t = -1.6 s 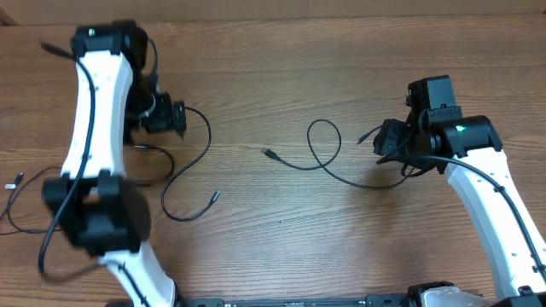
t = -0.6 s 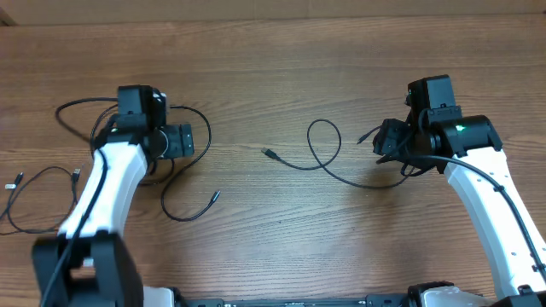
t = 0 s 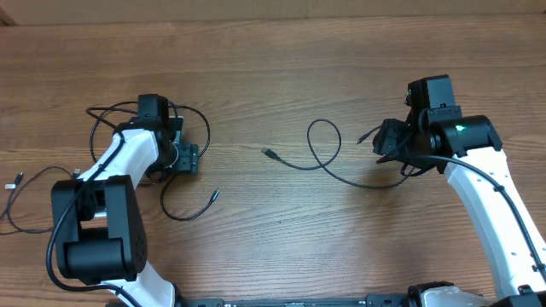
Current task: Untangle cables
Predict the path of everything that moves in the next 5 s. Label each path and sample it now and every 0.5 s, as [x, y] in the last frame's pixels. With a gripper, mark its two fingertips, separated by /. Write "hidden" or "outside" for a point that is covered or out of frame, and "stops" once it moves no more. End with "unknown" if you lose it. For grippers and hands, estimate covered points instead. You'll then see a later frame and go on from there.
black cable with silver plug: [159, 159] [170, 160] [181, 162] [190, 161] [193, 152] [193, 147] [188, 155] [186, 154] [186, 153] [187, 154] [169, 139]
robot's left gripper: [165, 167]/[195, 166] [202, 170]/[210, 171] [218, 174]/[218, 174] [213, 130]/[213, 130] [185, 93]/[185, 93] [202, 127]/[203, 127] [225, 166]/[225, 166] [219, 149]/[219, 149] [212, 144]/[225, 143] [224, 150]/[224, 150] [209, 129]/[209, 129]

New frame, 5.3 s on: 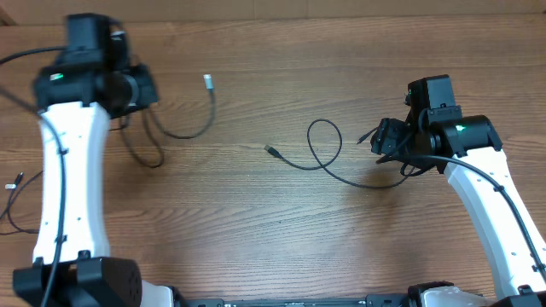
black cable with silver plug: [149, 124] [91, 134] [56, 147] [64, 167] [67, 175] stops
black cable with black plugs: [348, 155] [348, 155] [348, 155] [348, 155] [348, 155] [348, 155] [348, 155] [348, 155] [348, 155] [344, 151] [332, 139]
robot's left gripper: [143, 96]/[143, 96] [54, 113]/[54, 113] [26, 135]/[27, 134] [40, 140]/[76, 107] [152, 97]/[191, 79] [268, 95]/[302, 111] [317, 135]/[341, 160] [328, 148]/[343, 175] [329, 158]/[341, 181] [336, 173]/[339, 180] [307, 148]/[307, 148]
robot's right gripper: [376, 142]/[404, 152] [376, 142]/[404, 152] [376, 145]/[404, 154] [376, 148]/[405, 158] [367, 146]/[408, 161] [420, 152]/[456, 183] [441, 160]/[475, 195] stops

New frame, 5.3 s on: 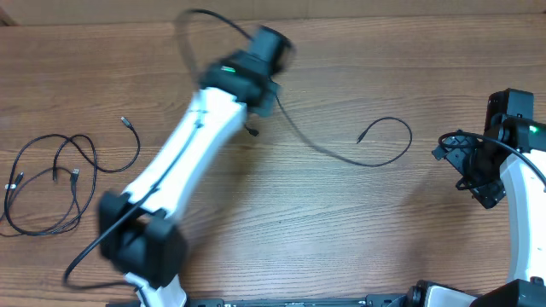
black cable with black plugs: [324, 130] [216, 131] [111, 138] [114, 139] stops
robot's left gripper: [240, 91]/[240, 91] [115, 73]/[115, 73] outside [42, 99]/[42, 99] [65, 103]/[90, 81] [151, 103]/[176, 92] [174, 125]/[198, 120] [174, 125]/[200, 120] [183, 127]/[203, 123] [192, 131]/[192, 131] [133, 102]/[133, 102]

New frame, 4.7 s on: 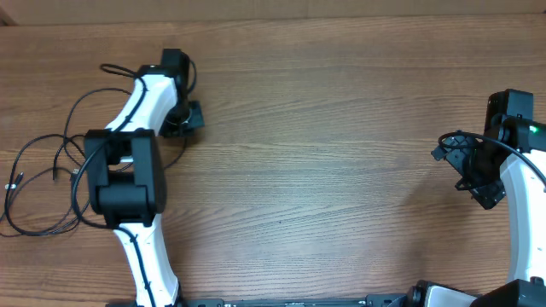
black cable with black plugs: [119, 137] [116, 137] [116, 137] [116, 137] [116, 137] [116, 137] [116, 137] [116, 137] [116, 137] [115, 139] [105, 138]
robot's left gripper: [186, 134]/[186, 134] [90, 101]/[90, 101] [105, 116]/[139, 91] [139, 125]/[155, 104] [110, 91]/[130, 67] [138, 114]/[161, 92] [146, 120]/[165, 101] [147, 121]/[162, 105] [148, 121]/[160, 110] [153, 122]/[153, 121] [118, 102]/[119, 102]

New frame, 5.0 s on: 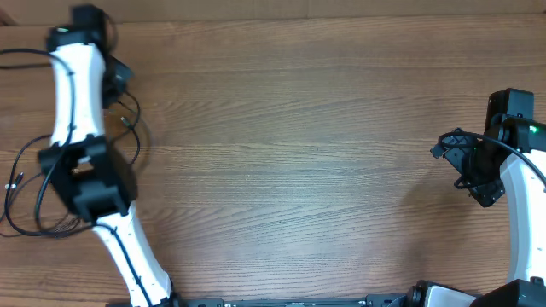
black cable with black plugs: [104, 137] [85, 133] [84, 133] [100, 136] stops
robot's left gripper: [111, 98]/[111, 97] [8, 119]/[8, 119] [1, 131]/[2, 125] outside/[9, 110] [61, 106]/[90, 72] [156, 110]/[199, 99] [187, 128]/[231, 125] [157, 186]/[206, 185] [101, 204]/[159, 195] [101, 231]/[159, 221] [101, 232]/[159, 223]
robot's right gripper: [438, 157]/[472, 191] [439, 156]/[472, 190] [439, 157]/[472, 191] [439, 157]/[472, 191] [413, 127]/[442, 159] [357, 130]/[397, 140] [374, 167]/[417, 180] [377, 171]/[421, 183] [400, 168]/[446, 179] [401, 168]/[448, 179] [403, 179]/[450, 190]

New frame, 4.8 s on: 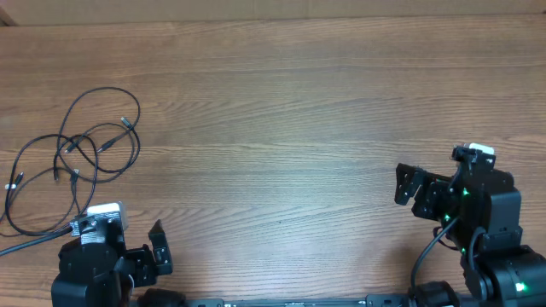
robot's left gripper: [101, 232]/[159, 223] [101, 233]/[159, 223] [101, 233]/[159, 223] [101, 233]/[159, 223] [101, 233]/[159, 223] [101, 233]/[159, 223] [101, 233]/[159, 223] [101, 233]/[159, 223] [93, 241]/[151, 227] [104, 225]/[156, 208] [130, 201]/[175, 190]
robot's right gripper: [401, 169]/[448, 180] [408, 170]/[456, 174] [411, 162]/[458, 161] [399, 166]/[445, 165] [394, 172]/[441, 169] stops

